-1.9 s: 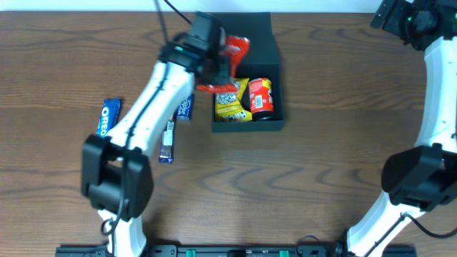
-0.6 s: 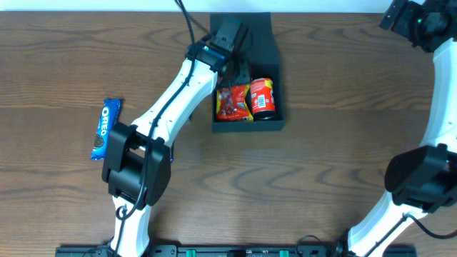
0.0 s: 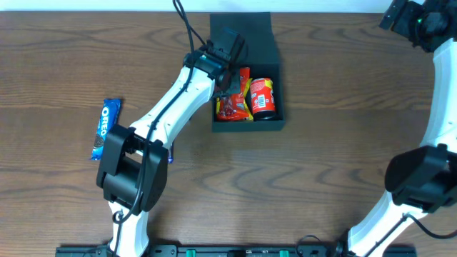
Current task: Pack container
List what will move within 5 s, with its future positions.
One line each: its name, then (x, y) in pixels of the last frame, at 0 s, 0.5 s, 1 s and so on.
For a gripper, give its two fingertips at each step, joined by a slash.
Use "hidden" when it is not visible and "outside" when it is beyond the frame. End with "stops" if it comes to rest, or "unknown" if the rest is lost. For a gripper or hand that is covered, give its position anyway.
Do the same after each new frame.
robot's left gripper: (224, 87)/(225, 87) (227, 93)/(227, 92) (229, 85)/(230, 84) (228, 86)/(229, 87) (236, 96)/(236, 96) (242, 96)/(243, 96) (228, 77)/(229, 77) (222, 87)/(223, 87) (180, 60)/(181, 60) (141, 62)/(142, 62) (142, 62)/(143, 62)
robot's right gripper: (385, 15)/(420, 32) (385, 15)/(420, 32) (385, 18)/(419, 35) (384, 17)/(419, 35) (384, 18)/(418, 36) (384, 18)/(418, 36) (384, 18)/(419, 35) (385, 18)/(418, 35) (338, 30)/(338, 30) (249, 78)/(249, 78) (225, 97)/(225, 97)

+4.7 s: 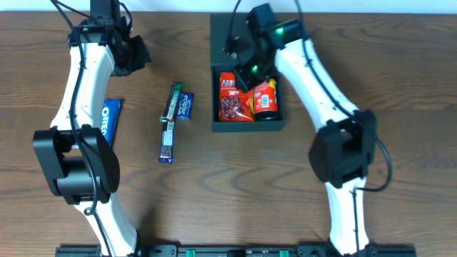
robot's left gripper: (142, 62)/(142, 62) (142, 62)/(143, 62) (142, 63)/(143, 62) (142, 63)/(143, 62) (142, 65)/(143, 65) (151, 71)/(154, 71) (161, 91)/(174, 92) (160, 99)/(177, 103) (160, 100)/(176, 105) (161, 105)/(176, 110) (162, 105)/(176, 109)
robot's right gripper: (237, 88)/(237, 88) (225, 100)/(225, 100) (233, 102)/(233, 102) (224, 99)/(224, 99) (216, 96)/(216, 96) (227, 61)/(231, 60) (275, 34)/(293, 32) stops

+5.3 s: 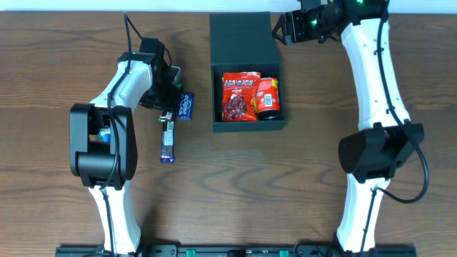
green wrapped bar: (171, 101) (169, 101) (167, 96) (180, 61) (223, 80) (229, 92) (225, 97) (218, 100) stops
robot's left gripper: (161, 105)/(177, 109) (164, 105)/(174, 108) (165, 101)/(172, 102) (178, 63)/(186, 64) (226, 84)/(234, 84) (222, 99)/(230, 97) (214, 99)/(236, 96) (213, 90)/(232, 89) (158, 84)/(176, 81) (167, 123)/(182, 121) (160, 132)/(177, 130)
robot's right gripper: (274, 33)/(293, 30) (274, 33)/(293, 30) (275, 32)/(294, 29) (317, 28)/(337, 29) (349, 24)/(371, 29) (361, 25)/(383, 30) (364, 26)/(386, 31) (363, 26)/(386, 32) (363, 26)/(386, 32) (359, 26)/(382, 31) (351, 25)/(374, 30)

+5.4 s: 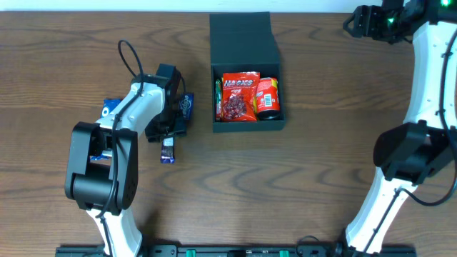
dark blue wrapped bar: (168, 139) (169, 139) (170, 139) (176, 125) (192, 85) (222, 85) (222, 98) stops
robot's left gripper: (161, 140)/(179, 137) (163, 140)/(180, 137) (166, 140)/(176, 139) (166, 140)/(175, 138) (189, 81)/(198, 80) (221, 81)/(229, 81) (212, 91)/(233, 90) (200, 80)/(221, 80) (125, 83)/(146, 80) (117, 103)/(136, 100) (100, 122)/(117, 118)
robot's right gripper: (345, 25)/(368, 29) (345, 25)/(368, 29) (345, 25)/(368, 29) (345, 25)/(368, 29) (345, 25)/(369, 29) (353, 25)/(379, 31) (353, 27)/(378, 33) (353, 27)/(378, 33) (352, 27)/(377, 32) (342, 24)/(367, 29) (342, 25)/(367, 30)

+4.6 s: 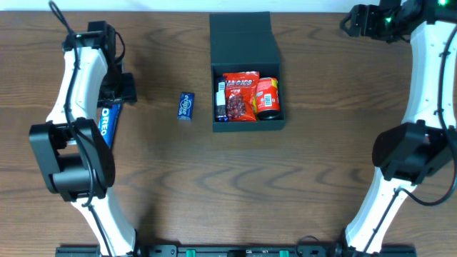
blue Oreo pack: (106, 129) (106, 129) (106, 129) (106, 129) (106, 125) (106, 119) (106, 113) (157, 84) (229, 56) (243, 67) (247, 71)
robot's left gripper: (113, 106)/(132, 104) (97, 130)/(115, 126) (87, 135)/(116, 129) (87, 131)/(121, 128) (98, 135)/(120, 133) (102, 134)/(116, 132) (103, 135)/(116, 134) (148, 58)/(160, 62) (228, 53)/(234, 65) (236, 57)/(237, 71) (246, 61)/(246, 74)
robot's right gripper: (342, 24)/(367, 29) (342, 25)/(367, 30) (338, 27)/(363, 31) (331, 27)/(356, 31) (331, 28)/(356, 31) (331, 28)/(356, 31) (331, 27)/(356, 31) (342, 26)/(366, 31) (353, 26)/(378, 33) stops

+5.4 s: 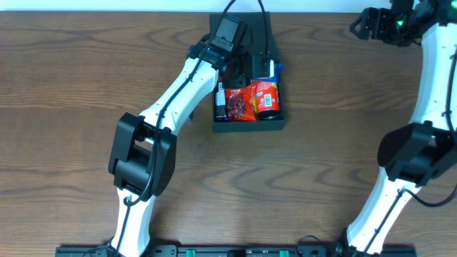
robot's left gripper: (248, 65)/(248, 78) (246, 51)/(250, 83) (261, 61)/(262, 61) (273, 71)/(273, 71) (271, 77)/(272, 77) (270, 70)/(270, 70) (267, 66)/(267, 66) (261, 61)/(261, 61) (261, 66)/(262, 66) (261, 67)/(262, 67) (262, 70)/(262, 71)

